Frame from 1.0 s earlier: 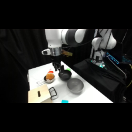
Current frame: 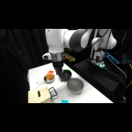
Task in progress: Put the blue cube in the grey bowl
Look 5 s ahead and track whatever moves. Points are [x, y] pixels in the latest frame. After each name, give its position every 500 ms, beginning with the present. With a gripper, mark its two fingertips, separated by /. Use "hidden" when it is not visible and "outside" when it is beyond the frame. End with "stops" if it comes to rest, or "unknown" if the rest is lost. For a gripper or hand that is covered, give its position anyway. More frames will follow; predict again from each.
blue cube: [65, 103] [65, 103] [65, 103] [65, 103] [65, 103] [65, 103] [65, 103] [65, 103] [65, 103] [65, 102] [67, 98]
gripper: [58, 74]/[62, 80] [59, 79]/[62, 88] [60, 87]/[63, 98] [60, 89]/[61, 101] [63, 93]/[63, 105] [64, 95]/[64, 108] [65, 98]/[65, 110] [65, 100]/[65, 111] [65, 102]/[65, 109] [64, 102]/[65, 109] [66, 95]/[67, 102]

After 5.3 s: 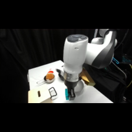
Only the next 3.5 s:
blue cube: [70, 94] [73, 86] [74, 81] [75, 80] [76, 81] [76, 84] [75, 86] [75, 86]
gripper: [68, 91]/[69, 98] [71, 83]/[73, 89] [72, 79]/[74, 83] [74, 78]/[75, 82] [75, 79]/[76, 82] [74, 80]/[76, 84] [72, 78]/[74, 85] [73, 76]/[76, 82]

